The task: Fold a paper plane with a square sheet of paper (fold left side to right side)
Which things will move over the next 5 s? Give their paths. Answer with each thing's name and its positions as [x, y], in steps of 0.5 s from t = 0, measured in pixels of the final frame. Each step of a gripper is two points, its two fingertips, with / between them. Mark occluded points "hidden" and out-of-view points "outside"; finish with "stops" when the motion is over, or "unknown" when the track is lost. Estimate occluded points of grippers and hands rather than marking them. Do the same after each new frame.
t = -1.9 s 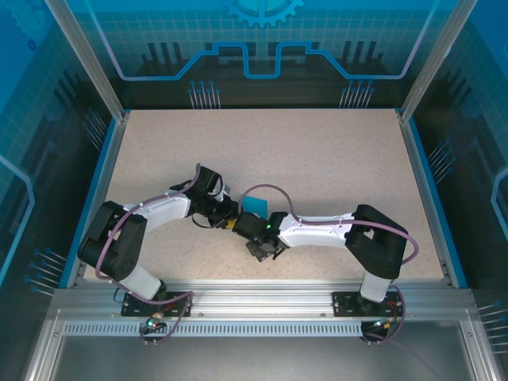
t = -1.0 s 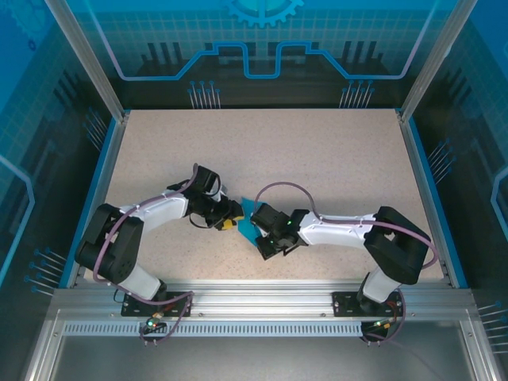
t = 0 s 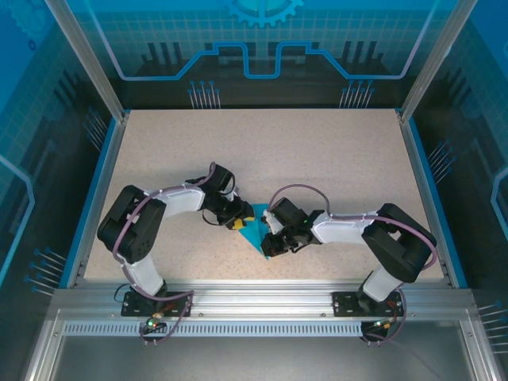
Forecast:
robot's left gripper: [245, 225]/[253, 220] [245, 227]/[254, 221] [245, 227]/[254, 221] [245, 227]/[255, 221] [245, 227]/[255, 221] [245, 227]/[255, 221] [245, 227]/[255, 221] [245, 227]/[255, 221] [245, 227]/[255, 221] [245, 227]/[255, 220] [253, 212]/[257, 209]
robot's right gripper: [264, 251]/[265, 251] [263, 250]/[265, 250] [259, 234]/[267, 233] [260, 227]/[267, 229] [260, 226]/[260, 226] [266, 228]/[266, 228] stops

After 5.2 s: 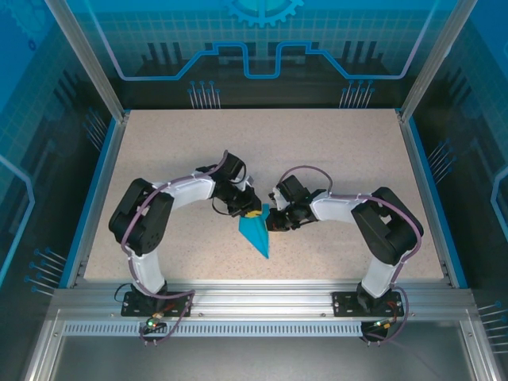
robot's left gripper: [259, 214]/[261, 213] [259, 219]/[260, 219] [258, 221]/[258, 221] stops
robot's right gripper: [268, 228]/[268, 228] [268, 228]/[268, 228] [268, 228]/[268, 228] [265, 220]/[270, 220] [256, 243]/[258, 243] [257, 250]/[260, 250] [258, 252]/[261, 252] [261, 255]/[263, 255] [267, 261]/[269, 261] [268, 259]/[270, 259] [264, 248]/[265, 248]

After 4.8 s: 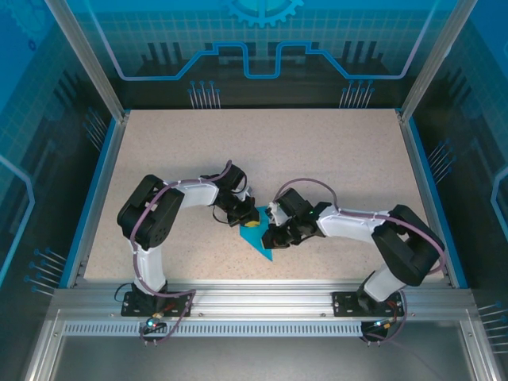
robot's left gripper: [257, 224]/[258, 224] [257, 224]/[258, 224] [255, 218]/[257, 217] [264, 234]/[264, 234] [263, 238]/[264, 238] [260, 234]/[260, 234] [256, 229]/[256, 229] [251, 219]/[251, 219] [245, 207]/[245, 207] [235, 199]/[237, 197] [226, 199]/[234, 194]
robot's right gripper: [264, 246]/[265, 246] [267, 249]/[268, 249] [268, 250]/[268, 250] [268, 250]/[268, 250] [268, 250]/[268, 250] [268, 250]/[268, 250] [268, 250]/[268, 250] [268, 250]/[268, 250] [267, 249]/[267, 249] [266, 248]/[267, 249] [265, 225]/[276, 225]

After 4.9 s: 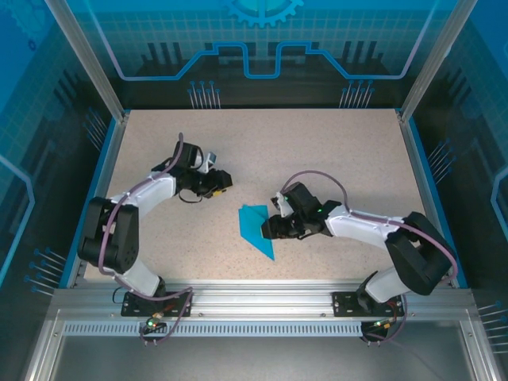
blue folded paper: [256, 228] [256, 228] [256, 228] [256, 228] [256, 229] [257, 226] [260, 191] [263, 177] [265, 179] stops
robot's left gripper: [225, 190]/[233, 185] [240, 218]/[249, 213] [240, 220]/[250, 214] [245, 217]/[255, 212] [251, 216]/[259, 211] [258, 208]/[258, 208] [260, 169]/[261, 169] [257, 155]/[258, 155] [259, 157]/[260, 157] [258, 162]/[260, 160] [225, 167]/[239, 161]
robot's right gripper: [263, 234]/[273, 233] [268, 217]/[280, 218] [261, 217]/[265, 217] [265, 217]/[266, 217] [268, 218]/[268, 218] [275, 209]/[289, 210] [280, 210]/[293, 213] [271, 214]/[278, 220] [266, 197]/[270, 202] [269, 197]/[271, 199] [276, 200]/[276, 200]

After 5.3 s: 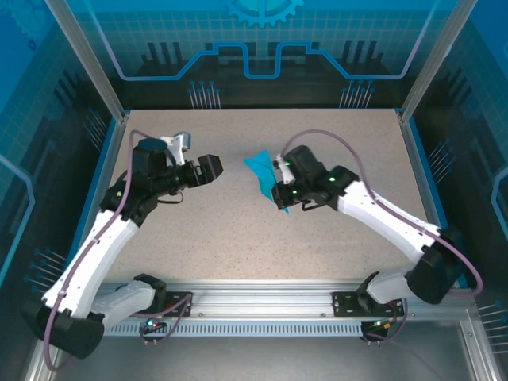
blue folded paper: [268, 178] [267, 193] [267, 200] [268, 207] [269, 211] [270, 212] [268, 218] [269, 220] stops
robot's left gripper: [203, 169]/[222, 163] [178, 172]/[203, 164] [180, 175]/[206, 167] [200, 190]/[217, 177] [235, 206]/[251, 195] [260, 199]/[264, 197] [261, 202]/[262, 202] [262, 205]/[263, 205] [263, 204]/[263, 204] [262, 207]/[262, 207] [252, 205]/[264, 204]
robot's right gripper: [276, 195]/[276, 195] [287, 197]/[287, 196] [273, 224]/[277, 215] [269, 230]/[286, 215] [286, 201]/[313, 197] [290, 204]/[311, 206] [281, 204]/[295, 205] [273, 204]/[281, 205] [273, 206]/[277, 206] [277, 206]/[280, 207] [282, 206]/[282, 206]

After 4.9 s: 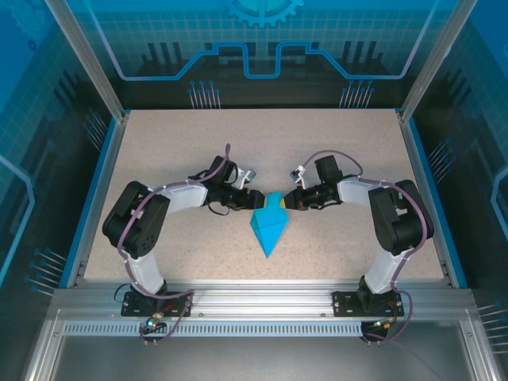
robot's left gripper: [255, 207]/[265, 206] [249, 203]/[264, 209] [256, 236]/[272, 249] [255, 236]/[269, 246] [258, 238]/[263, 242] [258, 238]/[260, 239] [266, 233]/[268, 234] [271, 233]/[273, 233] stops
robot's right gripper: [281, 206]/[281, 206] [278, 209]/[278, 209] [270, 208]/[270, 208] [272, 209]/[272, 209] [272, 209]/[272, 209] [271, 200]/[281, 203] [296, 202]/[316, 206] [293, 220]/[308, 224] [284, 217]/[294, 221] [274, 210]/[282, 214] [273, 212]/[280, 216]

